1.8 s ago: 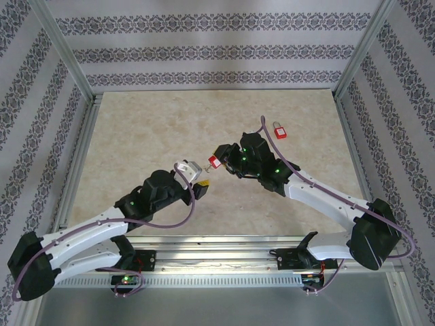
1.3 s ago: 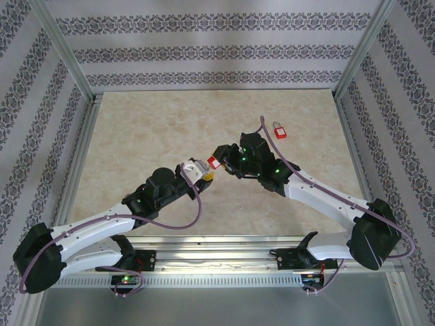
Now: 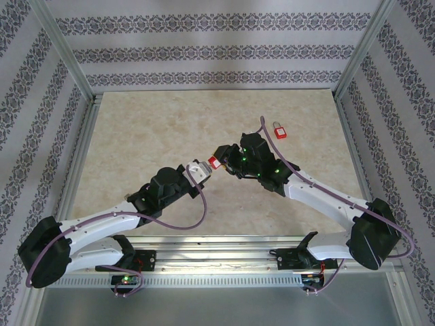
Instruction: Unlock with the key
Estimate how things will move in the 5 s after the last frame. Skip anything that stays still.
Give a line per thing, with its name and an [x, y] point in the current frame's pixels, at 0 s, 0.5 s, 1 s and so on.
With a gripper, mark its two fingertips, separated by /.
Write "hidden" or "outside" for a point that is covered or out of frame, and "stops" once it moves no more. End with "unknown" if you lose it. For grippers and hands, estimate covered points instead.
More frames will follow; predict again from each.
red padlock: [217, 160] [219, 163] [221, 168] [224, 172] [226, 173] [225, 167] [224, 167] [223, 167] [220, 166] [216, 164] [212, 164]
small silver key: [208, 168] [210, 171] [213, 177] [216, 180] [217, 181] [216, 175] hidden hidden hidden hidden hidden
robot's left gripper: [209, 167]/[210, 169] [210, 169]/[211, 170] [213, 175]/[213, 176] [216, 179]/[216, 180] [217, 180]/[217, 181] [206, 167]/[219, 191] [183, 165]/[204, 176] [208, 177]/[224, 182] [215, 171]/[223, 173] [217, 170]/[221, 171] [208, 169]/[212, 170]
robot's right gripper: [214, 155]/[217, 159] [215, 157]/[219, 161] [217, 162]/[221, 167] [221, 167]/[225, 172] [223, 168]/[226, 174] [222, 162]/[225, 167] [222, 161]/[225, 166] [221, 161]/[225, 166] [218, 163]/[221, 168] [216, 162]/[219, 167] [232, 151]/[238, 158]

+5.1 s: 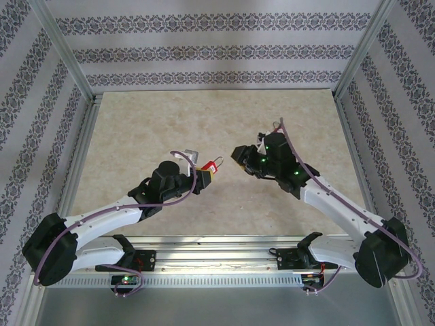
red padlock: [212, 166] [213, 170] [215, 170] [215, 170] [212, 173] [208, 178] [207, 181] [207, 185] [208, 189] stops
robot's left gripper: [208, 171]/[212, 173] [208, 175]/[212, 176] [210, 176]/[214, 177] [211, 176]/[214, 177] [207, 178]/[211, 180] [201, 181]/[205, 182] [202, 186]/[206, 187] [204, 193]/[208, 194] [202, 192]/[206, 192] stops
robot's right gripper: [231, 155]/[235, 159] [224, 163]/[227, 165] [222, 166]/[226, 168] [223, 167]/[224, 167] [227, 167]/[227, 167] [234, 156]/[247, 163] [234, 158]/[249, 165] [232, 160]/[249, 167] stops

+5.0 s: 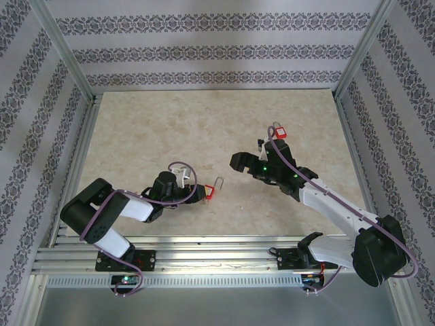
small silver key: hidden hidden [130, 196] [130, 196] [130, 196] [130, 196] [131, 195] [147, 177] [168, 155] [197, 151] [201, 147]
robot's left gripper: [200, 191]/[206, 190] [179, 176]/[195, 174] [156, 147]/[181, 150] [114, 185]/[139, 174] [123, 202]/[133, 193] [124, 200]/[133, 192] [126, 197]/[130, 193] [129, 192]/[129, 192] [160, 150]/[160, 150] [196, 141]/[196, 141] [199, 141]/[199, 141]
robot's right gripper: [232, 161]/[248, 168] [237, 161]/[255, 167] [268, 145]/[291, 149] [246, 151]/[270, 149] [242, 150]/[264, 148] [240, 151]/[262, 150] [239, 152]/[260, 150] [238, 151]/[259, 150] [223, 143]/[239, 153] [203, 141]/[211, 160] [201, 143]/[206, 163]

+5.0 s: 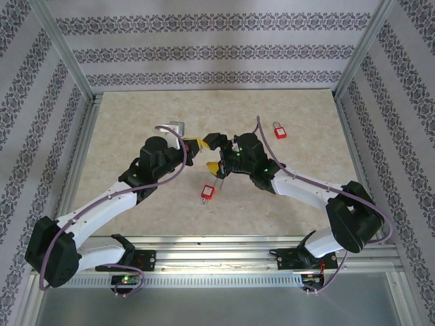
small silver key: [201, 147] [205, 158] [204, 158] [203, 158] [201, 160] [201, 163] [206, 161] stops
robot's left gripper: [199, 140]/[199, 141] [202, 151]/[203, 151] [202, 154]/[203, 154] [201, 156]/[201, 156] [199, 157]/[199, 157] [198, 157]/[198, 157] [204, 154]/[204, 154] [205, 155]/[205, 155] [202, 157]/[202, 157] stops
robot's right gripper: [201, 143]/[206, 163] [200, 140]/[202, 160] [200, 141]/[200, 158] [201, 145]/[201, 156] [201, 148]/[201, 153] [204, 149]/[205, 167] [203, 145]/[202, 167] [203, 144]/[200, 164] [206, 141]/[203, 160] [207, 145]/[205, 158] [207, 148]/[206, 156]

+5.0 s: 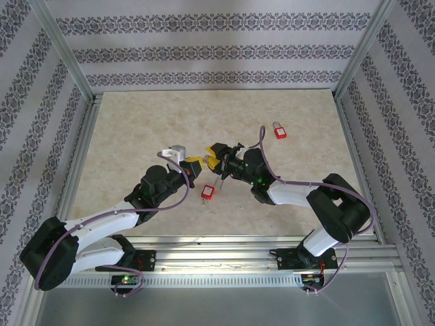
small silver key: [205, 160] [205, 158] [206, 157] [208, 144] [206, 142] [206, 141] [204, 142] [202, 143] [199, 145] [199, 152] [203, 158]
robot's left gripper: [201, 159]/[201, 159] [201, 159]/[201, 159] [193, 159]/[202, 161] [190, 158]/[199, 154] [205, 147]/[209, 143] [205, 145]/[206, 144] [203, 144]/[204, 143] [199, 143]/[199, 143] [197, 146]/[197, 145] [195, 155]/[195, 155] [198, 160]/[198, 160]
robot's right gripper: [207, 148]/[206, 156] [206, 151]/[206, 153] [206, 152]/[206, 153] [213, 133]/[213, 133] [207, 137]/[207, 137] [207, 135]/[207, 136] [205, 135]/[205, 136] [202, 137]/[202, 138] [200, 140]/[200, 144] [210, 144]/[214, 151] [230, 135]/[246, 145]

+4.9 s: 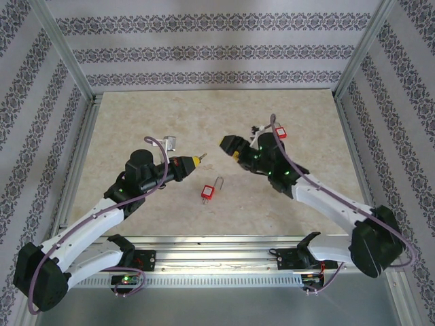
red padlock: [279, 131] [279, 131] [279, 131] [280, 131] [257, 121] [229, 108] [215, 107] [210, 112] [207, 114] [204, 116] [201, 118]
small silver key: [202, 158] [207, 162] [206, 160] [205, 158] [205, 147] [205, 134] [204, 127] [201, 126] [199, 128] [197, 129] [194, 131]
robot's left gripper: [198, 160]/[198, 160] [203, 164]/[203, 164] [202, 162]/[202, 162] [200, 160]/[201, 160] [200, 159]/[200, 159] [198, 137]/[198, 137] [201, 131]/[201, 131] [197, 131]/[198, 131] [196, 131]/[196, 132] [194, 133]/[195, 133] [191, 135]/[192, 135]
robot's right gripper: [220, 142]/[230, 152] [268, 131]/[289, 134] [276, 135]/[294, 134] [275, 134]/[289, 133] [280, 132]/[282, 132] [244, 99]/[247, 101] [210, 108]/[213, 111] [207, 111]/[210, 114] [204, 113]/[207, 116] [202, 115]/[204, 118] [197, 118]/[200, 120]

